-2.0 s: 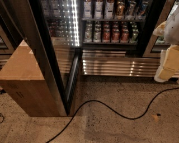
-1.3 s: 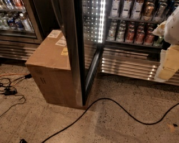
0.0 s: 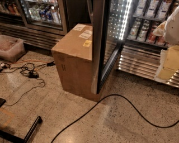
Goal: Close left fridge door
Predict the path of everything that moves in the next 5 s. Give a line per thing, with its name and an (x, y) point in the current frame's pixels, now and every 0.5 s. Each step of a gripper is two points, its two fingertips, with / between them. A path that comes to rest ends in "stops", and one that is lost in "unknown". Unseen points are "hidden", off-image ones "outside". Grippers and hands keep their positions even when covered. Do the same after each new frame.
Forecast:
steel-framed glass fridge door: (108, 36) (108, 36) (108, 36) (108, 36) (108, 36) (108, 36) (108, 36) (108, 36) (108, 36) (128, 36) (146, 41)
robot gripper: (160, 80)/(158, 78) (157, 81)/(155, 79) (152, 85)/(151, 83) (147, 86)/(147, 84) (143, 88)/(142, 86) (134, 93)/(133, 91) (127, 97)/(126, 95) (124, 98)/(123, 96) (113, 102)/(113, 100) stops

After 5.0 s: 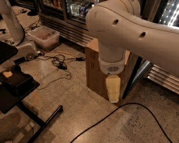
steel-framed glass fridge door: (146, 41) (143, 40) (152, 45) (152, 45) (152, 45) (152, 45) (152, 45) (152, 46) (153, 48) (134, 42) (115, 39)
robot gripper: (114, 102)/(114, 100) (114, 102)/(114, 100) (114, 102)/(114, 100) (112, 86)/(112, 84) (110, 68)/(110, 67) (109, 58)/(109, 57) (108, 60)/(108, 58) (107, 61)/(107, 59) (107, 63)/(106, 61) stops

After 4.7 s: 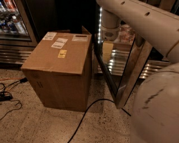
steel-framed glass fridge door: (127, 40) (109, 38) (90, 35) (94, 36) (106, 39) (106, 39) (105, 40) (103, 41) (97, 41) (88, 41) (76, 39)
robot gripper: (106, 63)/(106, 61) (105, 62)/(105, 61) (105, 62)/(105, 61) (105, 62)/(105, 61) (106, 63)/(105, 61) (105, 62)/(105, 60) (106, 59)/(105, 54) (106, 55)/(105, 47) (106, 54)/(105, 46) stops

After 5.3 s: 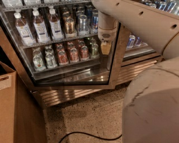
steel-framed glass fridge door: (67, 39) (78, 41) (74, 43) (66, 46) stops
robot gripper: (105, 54)/(104, 45) (106, 54)/(104, 45) (106, 54)/(105, 45) (107, 54)/(106, 45) (106, 57)/(105, 47) (106, 60)/(105, 49) (108, 69)/(106, 57) (109, 74)/(107, 61) (110, 70)/(108, 58) (111, 66)/(109, 54) (110, 63)/(108, 52)

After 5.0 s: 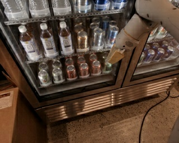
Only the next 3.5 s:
robot gripper: (110, 63)/(108, 52) (110, 64)/(108, 53) (110, 71)/(107, 58) (109, 76)/(107, 62) (109, 76)/(107, 63) (109, 79)/(107, 68) (108, 87)/(107, 85) (106, 92)/(106, 90)

